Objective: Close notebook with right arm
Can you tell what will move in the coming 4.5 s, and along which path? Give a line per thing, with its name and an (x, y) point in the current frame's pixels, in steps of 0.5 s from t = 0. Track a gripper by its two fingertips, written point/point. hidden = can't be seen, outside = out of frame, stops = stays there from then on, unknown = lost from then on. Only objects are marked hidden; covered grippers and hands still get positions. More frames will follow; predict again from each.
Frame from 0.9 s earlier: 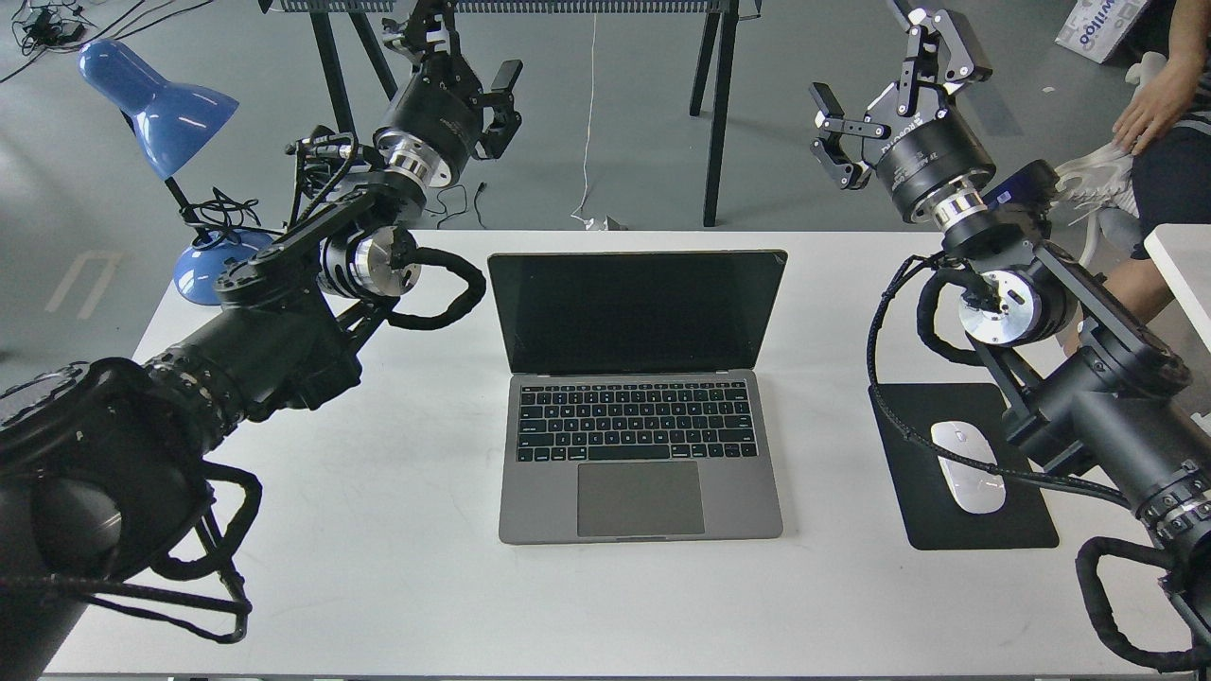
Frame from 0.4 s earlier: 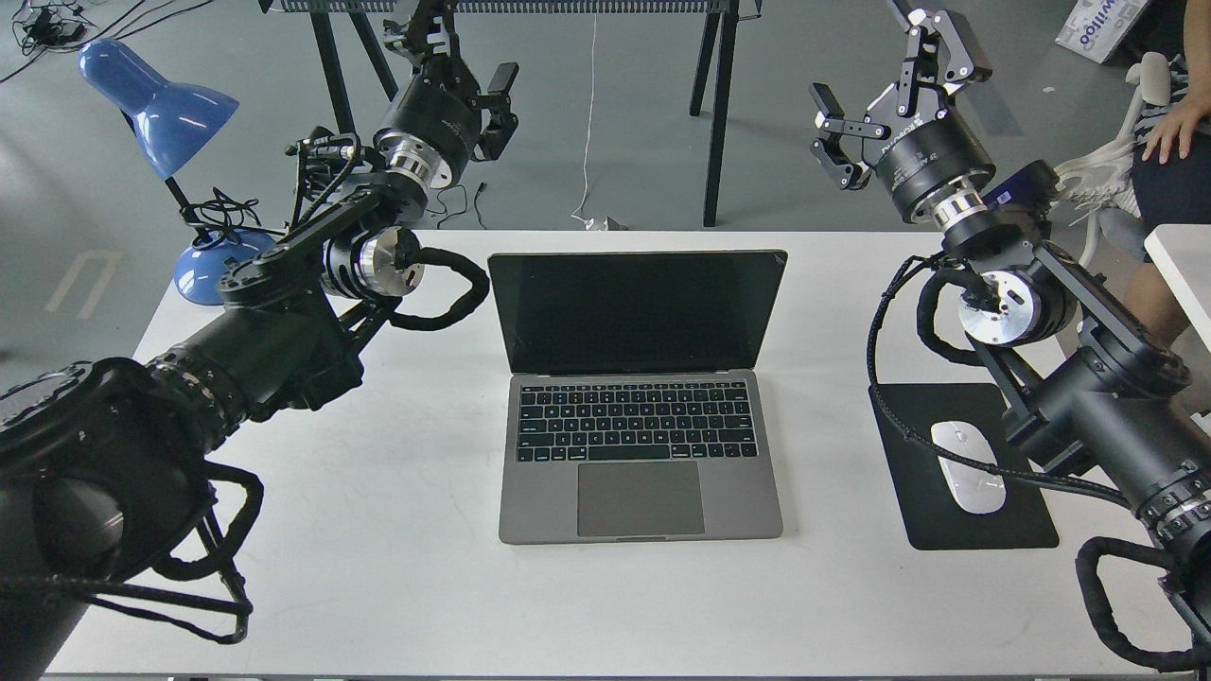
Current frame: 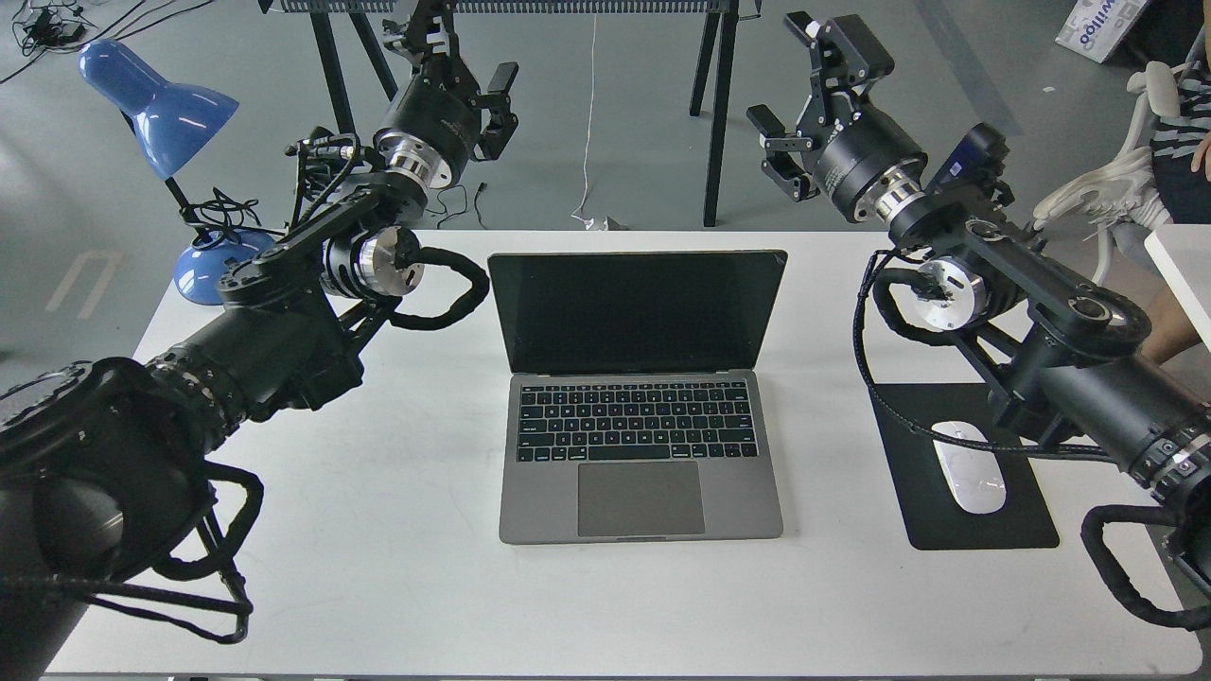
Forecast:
grey laptop: (640, 397) (640, 397) (639, 413) (638, 430) (638, 446) stops
robot's right gripper: (778, 21)/(747, 106) (655, 100)/(683, 162) (621, 152)/(658, 203) (601, 228)/(637, 277) (606, 346)/(641, 393) (632, 417)/(672, 458) (649, 433)/(692, 471) (660, 178)/(673, 245) outside/(821, 34) outside/(861, 49)

